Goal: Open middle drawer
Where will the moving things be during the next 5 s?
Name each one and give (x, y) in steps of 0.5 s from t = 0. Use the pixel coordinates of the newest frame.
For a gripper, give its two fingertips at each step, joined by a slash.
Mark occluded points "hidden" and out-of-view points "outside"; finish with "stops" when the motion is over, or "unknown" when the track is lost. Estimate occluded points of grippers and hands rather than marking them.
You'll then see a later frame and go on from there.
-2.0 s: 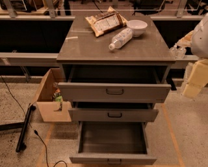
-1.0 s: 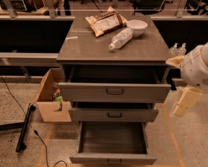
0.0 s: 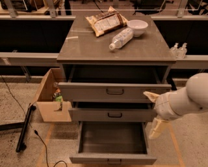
grey drawer with black handle: (114, 84) (114, 84) (114, 84) (114, 84) (114, 84) (114, 84) (114, 84) (114, 84) (114, 83) (114, 81) (114, 80)
robot gripper: (144, 93)/(151, 138) (140, 96)/(148, 139) (136, 99)/(145, 141) (138, 103)/(146, 142) (139, 107)/(145, 142) (137, 108)/(144, 141) (136, 106)/(142, 137) (135, 103)/(140, 132) (134, 100)/(139, 127) (132, 97)/(138, 124) (130, 98)/(138, 125)

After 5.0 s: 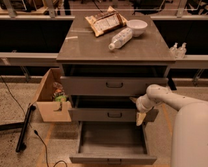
grey drawer with black handle: (113, 110) (113, 110) (113, 111) (114, 114) (114, 115) (114, 116) (114, 117) stops
robot gripper: (130, 98)/(138, 125) (131, 105)/(135, 124) (131, 109)/(134, 123) (132, 115)/(133, 122) (132, 118)/(134, 125) (135, 120)/(136, 125) (136, 123)/(138, 126) (137, 123)/(139, 125) (136, 121)/(137, 123) (134, 119)/(136, 121) (133, 119)/(135, 121)

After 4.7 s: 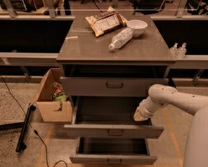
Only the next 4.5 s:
grey drawer with black handle: (114, 119) (114, 119) (114, 119) (114, 121) (114, 122) (114, 124) (114, 126) stops
robot gripper: (134, 118)/(136, 120) (133, 119)/(135, 121) (132, 120)/(134, 122) (132, 124)/(133, 126) (131, 128)/(133, 131) (131, 131)/(133, 134) (132, 135)/(134, 138) (133, 138)/(135, 141) (139, 131)/(141, 135) (146, 125)/(148, 129)

